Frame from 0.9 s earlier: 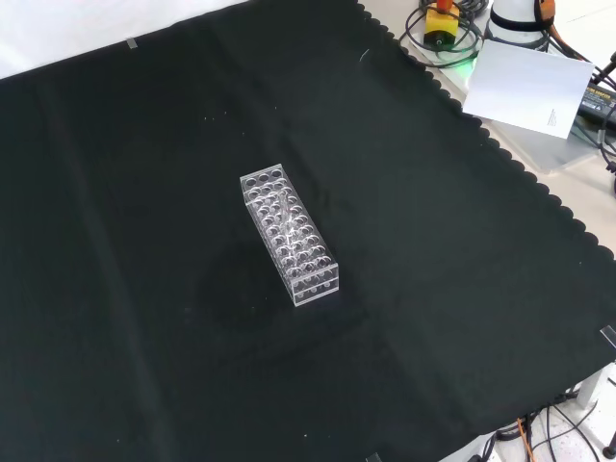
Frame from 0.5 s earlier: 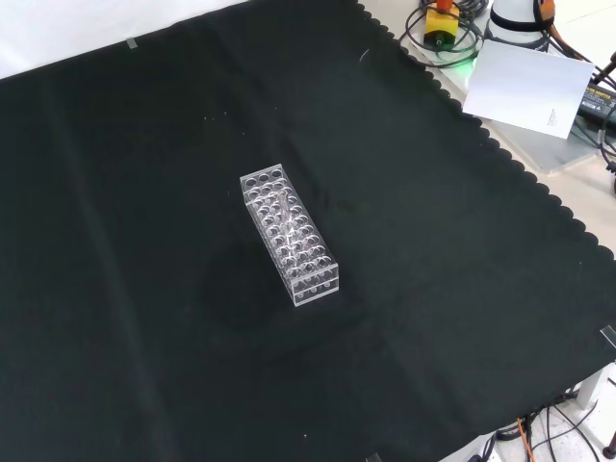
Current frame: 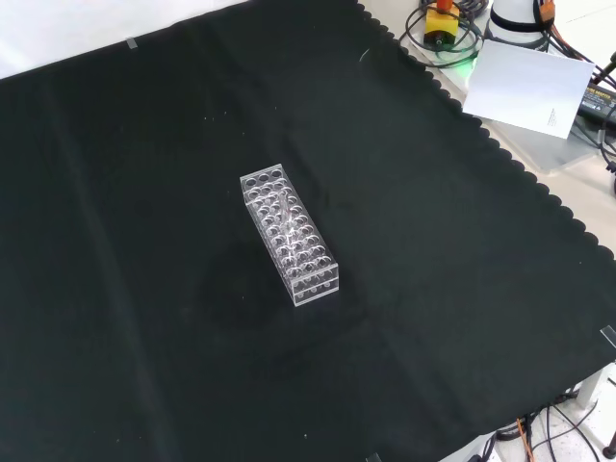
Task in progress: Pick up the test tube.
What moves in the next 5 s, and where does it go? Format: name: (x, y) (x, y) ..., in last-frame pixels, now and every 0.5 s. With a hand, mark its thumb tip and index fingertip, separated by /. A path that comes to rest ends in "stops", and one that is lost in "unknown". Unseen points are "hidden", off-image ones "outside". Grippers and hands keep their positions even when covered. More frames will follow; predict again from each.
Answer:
white five-fingered robot hand: outside outside (327, 29)/(250, 26) (311, 65)/(237, 72) (295, 107)/(225, 122) (300, 147)/(236, 170) (303, 164)/(252, 192) (308, 174)/(265, 204) (306, 190)/(271, 216) (297, 192)/(272, 204) (295, 196)/(274, 207)

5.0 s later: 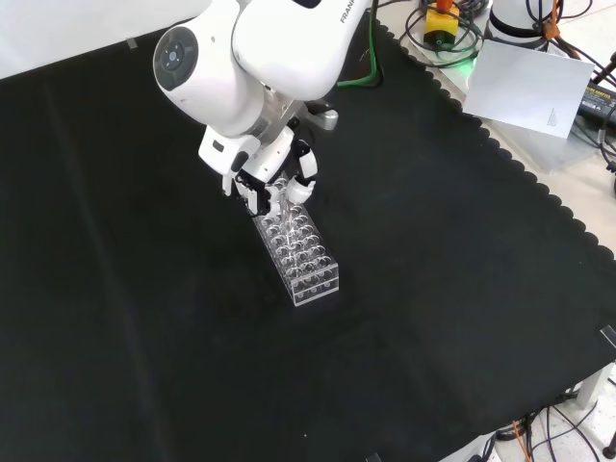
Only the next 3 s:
clear test tube: (288, 228) (287, 232) (290, 232) (289, 228) (283, 213) (278, 198) (274, 189)
white five-fingered robot hand: (295, 196)/(274, 207) (292, 203)/(274, 211) (295, 198)/(279, 206) (293, 193)/(277, 202) (289, 181)/(273, 191) (284, 168)/(269, 179) (282, 161)/(267, 172)

